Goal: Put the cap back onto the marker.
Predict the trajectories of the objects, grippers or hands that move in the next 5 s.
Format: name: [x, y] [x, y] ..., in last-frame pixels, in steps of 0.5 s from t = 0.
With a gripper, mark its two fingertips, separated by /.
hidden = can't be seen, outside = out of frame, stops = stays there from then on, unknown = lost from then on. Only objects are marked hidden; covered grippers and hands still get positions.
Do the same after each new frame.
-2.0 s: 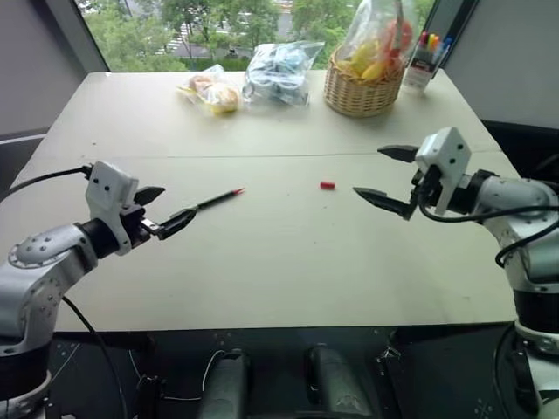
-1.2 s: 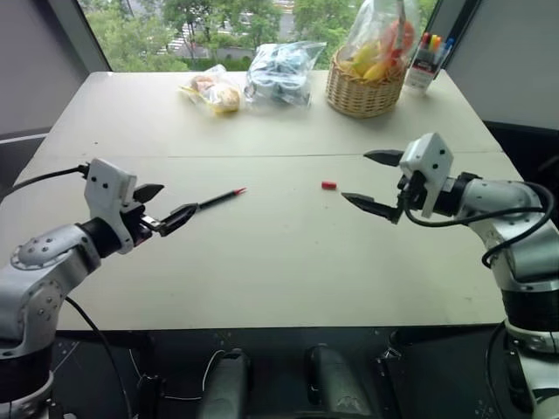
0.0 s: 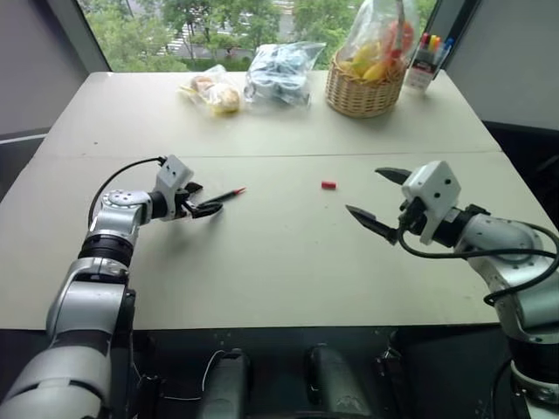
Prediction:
black marker with red tip: [209, 203] [209, 203] [208, 202] [219, 199] [223, 201] [218, 211] [217, 210] [217, 215] [206, 218] [211, 217] [227, 209]
red marker cap: [328, 185] [328, 185] [328, 185] [324, 185] [321, 184] [321, 184] [321, 184] [321, 184] [317, 184] [316, 190] [321, 195]
left gripper: [204, 187]/[224, 205] [208, 192]/[220, 206] [211, 197]/[214, 202] [222, 195]/[225, 201] [226, 198]/[229, 204] [222, 208]/[224, 214] [220, 208]/[223, 214] [219, 212]/[223, 218] [209, 215]/[213, 221] [214, 213]/[217, 219] [230, 206]/[233, 211]
right gripper: [375, 170]/[345, 205] [377, 166]/[347, 201] [375, 162]/[345, 198] [357, 166]/[336, 198] [344, 167]/[328, 195] [335, 169]/[321, 194] [334, 170]/[316, 194] [330, 173]/[312, 197] [320, 180]/[309, 194] [316, 187]/[313, 193] [320, 192]/[318, 198]

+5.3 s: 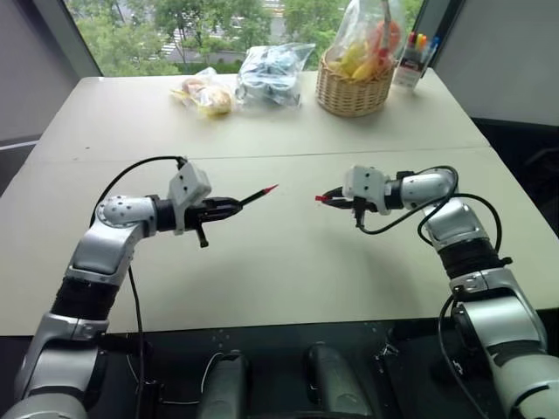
red marker cap: [324, 198] [313, 202] [304, 203] [299, 202] [296, 201] [290, 204] [286, 209] [282, 211] [277, 209] stops
left gripper: [240, 202]/[243, 207] [247, 203]/[249, 209] [248, 205]/[250, 211] [249, 205]/[251, 211] [250, 204]/[252, 210] [250, 206]/[252, 212] [250, 209]/[251, 216] [247, 210]/[248, 216] stops
right gripper: [323, 195]/[321, 202] [313, 198]/[311, 205] [304, 198]/[302, 206] [299, 198]/[297, 206] [296, 197]/[294, 205] [290, 200]/[289, 207] [287, 205]/[286, 213] [283, 207]/[282, 215] [277, 204]/[276, 212] stops

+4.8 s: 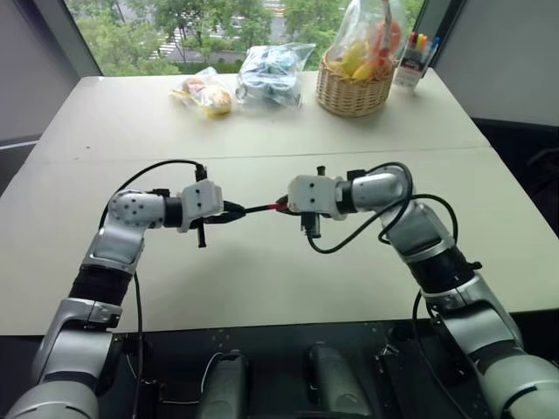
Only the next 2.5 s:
black marker with red tip: [239, 211] [241, 209] [244, 216] [253, 218] [226, 222] [181, 223]
red marker cap: [278, 206] [280, 204] [282, 212] hidden [260, 204] [193, 189]
left gripper: [245, 208]/[246, 214] [246, 206]/[248, 212] [249, 213]/[250, 219] [258, 213]/[260, 220] [230, 218]/[233, 224] [182, 220]/[187, 223]
right gripper: [276, 202]/[276, 210] [279, 200]/[279, 208] [280, 208]/[279, 216] [275, 209]/[277, 235] [292, 200]/[292, 235] [309, 190]/[298, 223]

